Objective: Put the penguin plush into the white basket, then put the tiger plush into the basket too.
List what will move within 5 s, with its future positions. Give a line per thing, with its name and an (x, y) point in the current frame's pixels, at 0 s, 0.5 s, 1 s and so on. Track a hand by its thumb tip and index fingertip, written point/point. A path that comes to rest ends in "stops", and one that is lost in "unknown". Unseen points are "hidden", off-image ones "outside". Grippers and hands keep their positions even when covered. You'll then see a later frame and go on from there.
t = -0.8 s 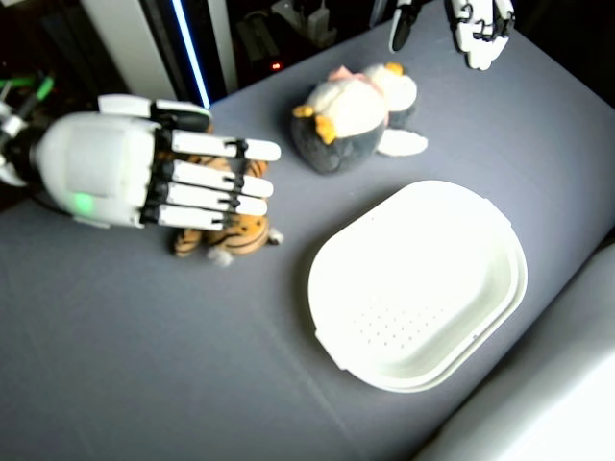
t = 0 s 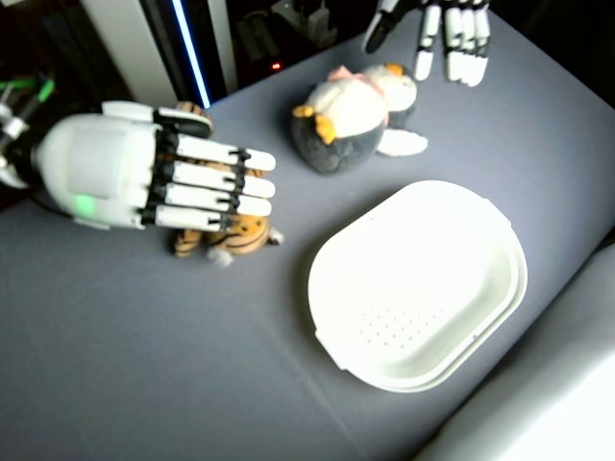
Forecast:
penguin plush: (355, 117) (382, 100) (410, 84) (438, 131) (466, 222) (461, 226) (455, 230) (451, 233) stops
striped tiger plush: (221, 191) (221, 191) (221, 191) (221, 191) (221, 191) (221, 191) (221, 191) (226, 193) (249, 204) (278, 224) (316, 258)
left robot hand: (209, 129)/(274, 162) (209, 131)/(274, 164) (209, 134)/(274, 166) (211, 137)/(274, 170) (212, 141)/(274, 174) (209, 139)/(264, 162) (206, 137)/(255, 150) (207, 137)/(250, 141) (230, 146)/(266, 145) (255, 153)/(299, 153) (285, 159)/(358, 165)
right robot hand: (369, 50)/(421, 78) (394, 46)/(440, 72) (419, 43)/(459, 66) (440, 79)/(492, 107) (456, 141)/(533, 181) (442, 118)/(512, 142) (427, 95)/(491, 104) (414, 76)/(474, 74) (411, 75)/(472, 76) (408, 75)/(469, 78) (408, 76)/(466, 80)

